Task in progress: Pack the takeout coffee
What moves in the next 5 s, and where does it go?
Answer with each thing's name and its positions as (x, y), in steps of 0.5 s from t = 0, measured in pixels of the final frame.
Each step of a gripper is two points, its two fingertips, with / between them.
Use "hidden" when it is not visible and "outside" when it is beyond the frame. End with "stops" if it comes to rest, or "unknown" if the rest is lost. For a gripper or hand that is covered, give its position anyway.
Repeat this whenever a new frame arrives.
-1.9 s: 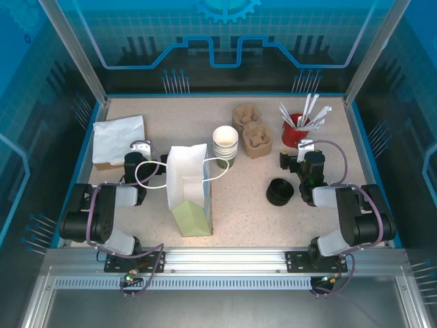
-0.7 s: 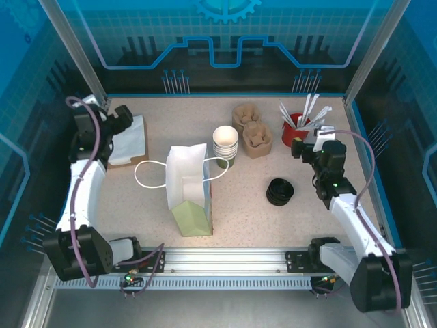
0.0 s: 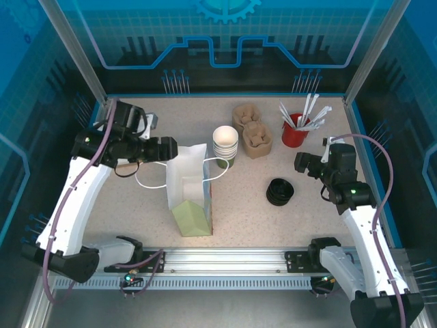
green and white paper bag: (190, 190) (190, 190) (189, 188) (182, 166) (173, 140) (170, 134) stops
robot's left gripper: (151, 153)/(174, 151) (163, 152)/(174, 153) (166, 148)/(167, 148) (160, 133)/(160, 133) (153, 99)/(153, 99) (142, 89)/(154, 90) (130, 96)/(152, 94) (165, 159)/(183, 161) (176, 177)/(194, 176) (173, 180)/(194, 176) (172, 179)/(193, 175)
robot's right gripper: (302, 156)/(328, 162) (303, 158)/(329, 164) (302, 158)/(328, 164) (302, 159)/(328, 164) (302, 159)/(328, 164) (302, 161)/(328, 166) (297, 156)/(322, 162) (283, 152)/(304, 156) (254, 141)/(266, 142) (230, 128)/(239, 129) (233, 134)/(239, 134)

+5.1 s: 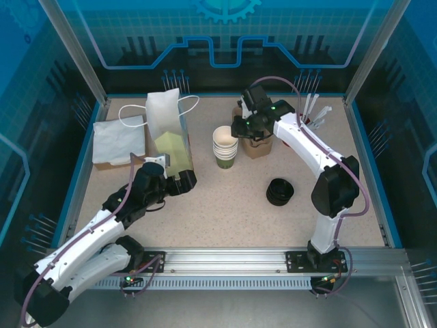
green paper cup: (225, 141) (225, 141) (227, 131) (243, 145) (243, 182) (238, 185) stops
black plastic lid: (281, 189) (281, 189) (281, 189) (281, 189) (281, 189) (281, 189) (281, 189) (281, 189) (281, 188) (281, 169) (269, 149)
robot's left gripper: (172, 180)/(193, 175) (172, 178)/(193, 174) (172, 170)/(193, 165) (184, 168)/(202, 164) (190, 174)/(206, 168) (190, 174)/(207, 169) (196, 174)/(213, 173) (196, 174)/(214, 173) (196, 174)/(214, 173) (204, 155)/(221, 164) (235, 142)/(245, 171)
robot's right gripper: (234, 134)/(238, 134) (236, 134)/(237, 134) (238, 119)/(238, 119) (260, 142)/(261, 142) (255, 176)/(255, 176) (247, 177)/(255, 177) (265, 182)/(277, 179) (266, 190)/(275, 188) (269, 190)/(273, 189) (271, 167)/(274, 167) (267, 144)/(267, 145)

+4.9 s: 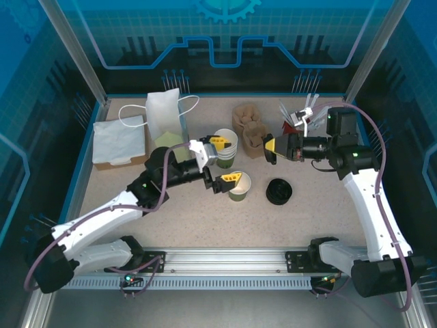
black plastic lid: (270, 149) (268, 148) (263, 148) (260, 149) (258, 151) (241, 161) (234, 182) (236, 182) stops
robot's left gripper: (231, 145)/(241, 173) (248, 133)/(256, 165) (256, 133)/(263, 163) (258, 136)/(263, 162) (256, 141)/(260, 164) (235, 154)/(240, 173) (227, 174)/(233, 190) (230, 174)/(235, 190) stops
robot's right gripper: (267, 146)/(268, 147) (267, 144)/(267, 145) (262, 145)/(262, 146) (260, 145)/(260, 145) (260, 147)/(260, 148) (269, 154)/(278, 158) (286, 182)/(300, 184) (286, 185)/(306, 187) stops

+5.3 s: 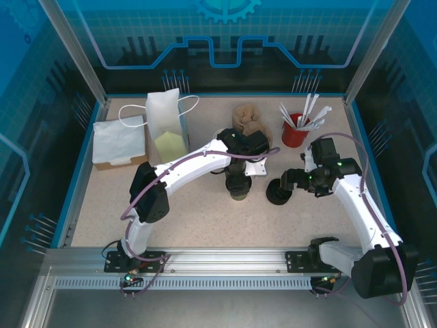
robot's left gripper: (234, 174)/(238, 192) (237, 171)/(241, 189) (237, 171)/(242, 191) (239, 166)/(245, 189) (225, 157)/(240, 176) (208, 182)/(226, 178) (218, 177)/(228, 173) (221, 181)/(230, 178) stops
robot's right gripper: (285, 184)/(309, 187) (284, 184)/(307, 188) (284, 185)/(307, 188) (283, 185)/(305, 188) (270, 180)/(288, 183) (252, 179)/(266, 181) (251, 175)/(263, 177) (249, 177)/(260, 178) (249, 178)/(260, 179) stops

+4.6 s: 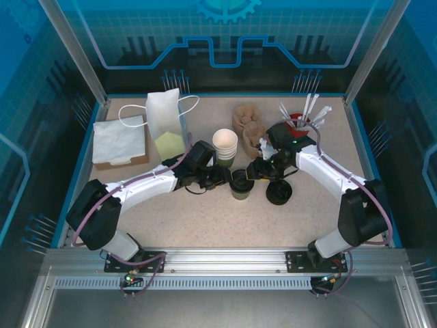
green paper cup: (241, 184) (241, 184) (241, 185) (240, 185) (238, 185) (232, 184) (226, 184) stops
black plastic lid: (242, 180) (242, 180) (241, 181) (240, 181) (239, 181) (233, 180) (226, 180) stops
robot's left gripper: (224, 182)/(230, 180) (223, 183)/(230, 180) (220, 182)/(231, 176) (219, 180)/(233, 173) (211, 178)/(227, 171) (204, 182)/(221, 176) (203, 180)/(217, 173) (207, 183)/(218, 177) stops
robot's right gripper: (249, 178)/(258, 179) (249, 179)/(257, 180) (248, 179)/(257, 179) (246, 175)/(261, 175) (238, 181)/(254, 184) (222, 173)/(237, 175) (231, 176)/(244, 177) (233, 181)/(245, 183) stops

